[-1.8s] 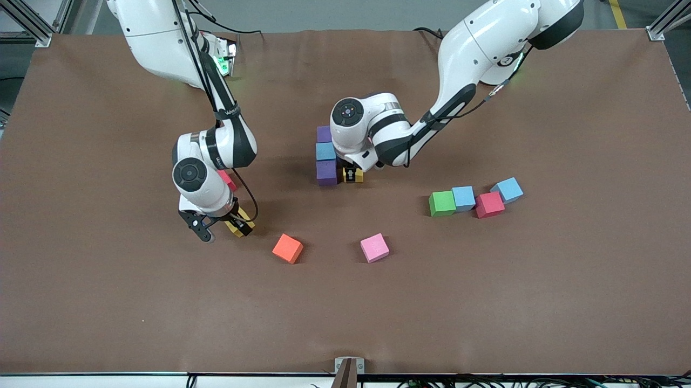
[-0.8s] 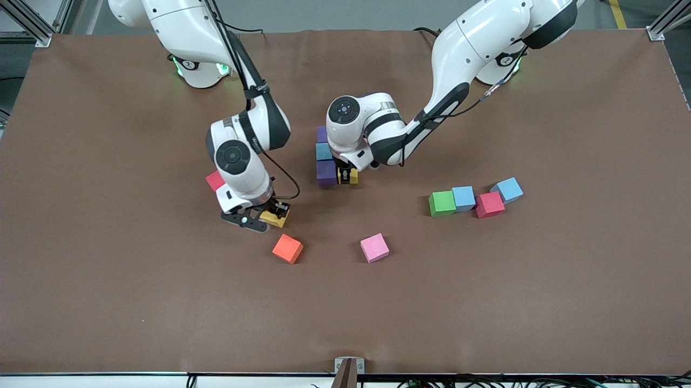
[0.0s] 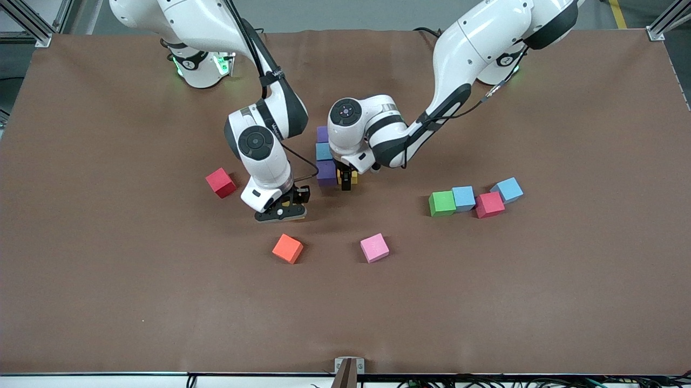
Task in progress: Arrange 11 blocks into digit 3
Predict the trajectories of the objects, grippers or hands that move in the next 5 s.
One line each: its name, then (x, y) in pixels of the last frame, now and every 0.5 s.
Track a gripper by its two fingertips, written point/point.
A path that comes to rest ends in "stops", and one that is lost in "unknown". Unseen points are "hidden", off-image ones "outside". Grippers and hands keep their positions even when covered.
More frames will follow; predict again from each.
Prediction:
yellow block: (289, 200) (292, 199) (302, 198) (313, 196) (323, 194) stops
green block: (442, 204) (442, 204) (442, 204) (442, 204) (442, 204) (441, 204) (441, 204) (441, 204) (438, 204) (417, 196) (389, 183)
robot's left gripper: (346, 186)/(345, 161) (348, 185)/(347, 160) (351, 184)/(349, 158) (390, 201)/(384, 174) (434, 209)/(424, 183) (446, 207)/(436, 181) (454, 213)/(447, 187) (451, 213)/(445, 186) (447, 211)/(443, 195) (426, 204)/(424, 189) (392, 190)/(392, 175)
robot's right gripper: (282, 209)/(299, 206) (284, 208)/(301, 205) (304, 202)/(320, 199) (316, 202)/(332, 199) (314, 198)/(330, 195) (315, 196)/(331, 194) (318, 194)/(334, 192) (318, 193)/(334, 192) (319, 193)/(334, 192) (318, 193)/(335, 192) (312, 196)/(341, 194)

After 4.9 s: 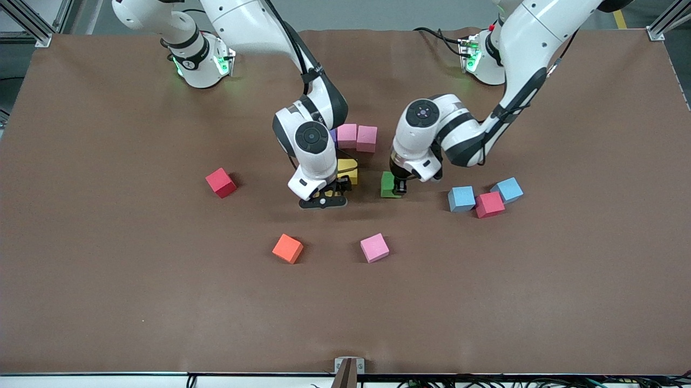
green block: (391, 184) (376, 175) (369, 173) stops
red block: (221, 182) (221, 182) (221, 182) (221, 182) (221, 182) (221, 182) (222, 182) (222, 182) (227, 179) (256, 184) (291, 197)
robot's left gripper: (396, 192)/(396, 177) (379, 182)/(379, 168) (372, 181)/(372, 166) (370, 181)/(370, 166) (369, 180)/(369, 165) (368, 181)/(368, 164) (372, 186)/(372, 161) (386, 184)/(384, 157) (433, 200)/(426, 171) (466, 197)/(458, 168) (478, 202)/(470, 173)
robot's right gripper: (313, 195)/(341, 193) (272, 190)/(303, 192) (187, 185)/(217, 198) (183, 185)/(204, 202) (194, 175)/(211, 193) (200, 173)/(216, 192) (204, 173)/(220, 191) (210, 172)/(223, 191) (218, 173)/(227, 185) (248, 174)/(262, 183) (276, 194)/(294, 196)

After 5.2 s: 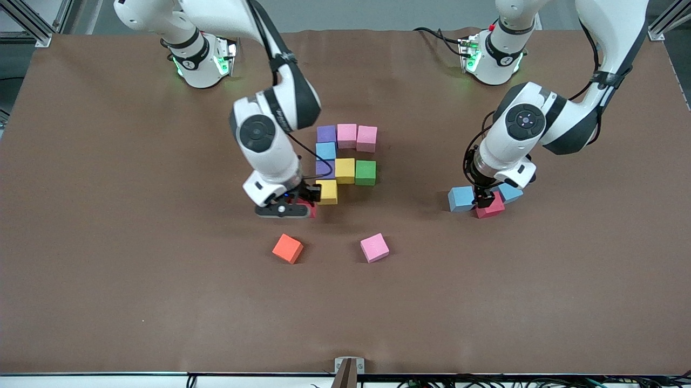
red block: (303, 206) (320, 216) (326, 218) stops
light blue block: (462, 198) (462, 198) (462, 198) (461, 198) (460, 198) (455, 203) (430, 203) (408, 202) (398, 204) (391, 206) (391, 208)
robot's left gripper: (475, 202)/(467, 174) (474, 205)/(468, 178) (470, 202)/(464, 176) (470, 207)/(463, 181) (467, 207)/(461, 184) (461, 212)/(457, 197) (434, 212)/(431, 197) (401, 210)/(399, 194) (393, 214)/(392, 198) stops
robot's right gripper: (292, 203)/(311, 203) (311, 219)/(329, 218) (314, 219)/(332, 218) (318, 214)/(335, 213) stops

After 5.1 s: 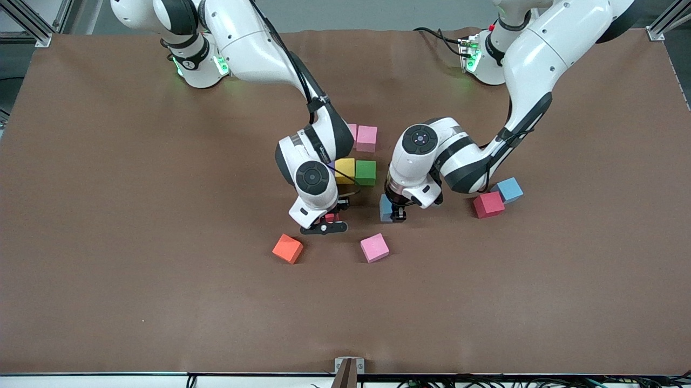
light blue block: (391, 208) (391, 208) (391, 208) (391, 208) (386, 206) (382, 206) (378, 207) (367, 207) (356, 210) (352, 211) (348, 212)
robot's left gripper: (394, 218)/(392, 202) (394, 218)/(392, 202) (394, 218)/(393, 202) (394, 218)/(393, 202) (390, 216)/(388, 201) (385, 216)/(384, 201) (383, 216)/(383, 200) (369, 216)/(368, 201) (359, 218)/(358, 203) (354, 221)/(354, 206) (350, 222)/(350, 207)
robot's right gripper: (319, 211)/(337, 209) (317, 212)/(335, 210) (316, 212)/(336, 211) (312, 213)/(340, 212) (314, 213)/(342, 211) (314, 211)/(343, 208) (286, 217)/(319, 215) (197, 229)/(234, 235) (112, 218)/(149, 218) (66, 203)/(103, 204) (71, 191)/(110, 195)

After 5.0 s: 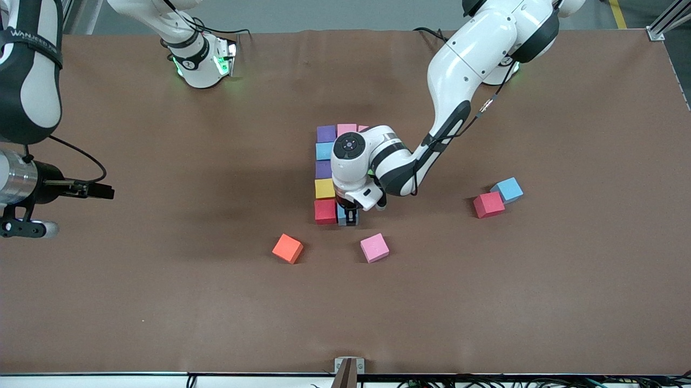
pink block: (375, 248) (375, 248) (375, 248) (375, 248) (375, 248) (375, 248) (375, 248) (373, 248) (371, 244) (370, 239) (370, 230)
robot's left gripper: (350, 222)/(350, 207) (349, 221)/(348, 207) (348, 225)/(347, 202) (349, 223)/(347, 197) (363, 227)/(358, 199) (387, 248)/(379, 221) (383, 254)/(375, 227) (380, 256)/(374, 229) (379, 254)/(374, 232) (377, 251)/(374, 236) (380, 240)/(381, 225)
robot's right gripper: (71, 191)/(110, 195) (68, 173)/(108, 176) (57, 162)/(99, 166) (54, 157)/(96, 160) (51, 155)/(94, 158) (46, 148)/(89, 152) (24, 144)/(71, 148) (25, 141)/(71, 145) (29, 136)/(75, 140) (33, 133)/(78, 137) (44, 133)/(87, 136)

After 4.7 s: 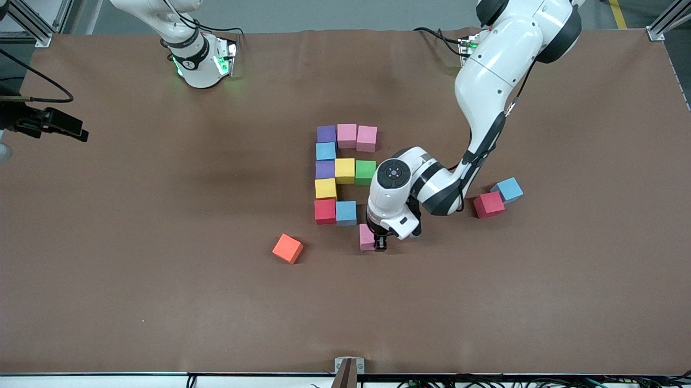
pink block: (370, 237) (370, 224) (369, 217) stops
robot's left gripper: (377, 247)/(377, 232) (377, 232)/(378, 217) (375, 227)/(377, 212) (374, 225)/(374, 211) (374, 224)/(374, 209) (374, 228)/(374, 204) (371, 222)/(372, 195) (381, 218)/(391, 191) (415, 217)/(442, 198) (450, 212)/(486, 206) (510, 191)/(551, 187)
robot's right gripper: (42, 134)/(85, 137) (41, 127)/(84, 130) (38, 123)/(82, 126) (33, 114)/(77, 117) (29, 94)/(74, 98) (24, 87)/(70, 90) (18, 89)/(64, 92) (16, 95)/(63, 98) stops

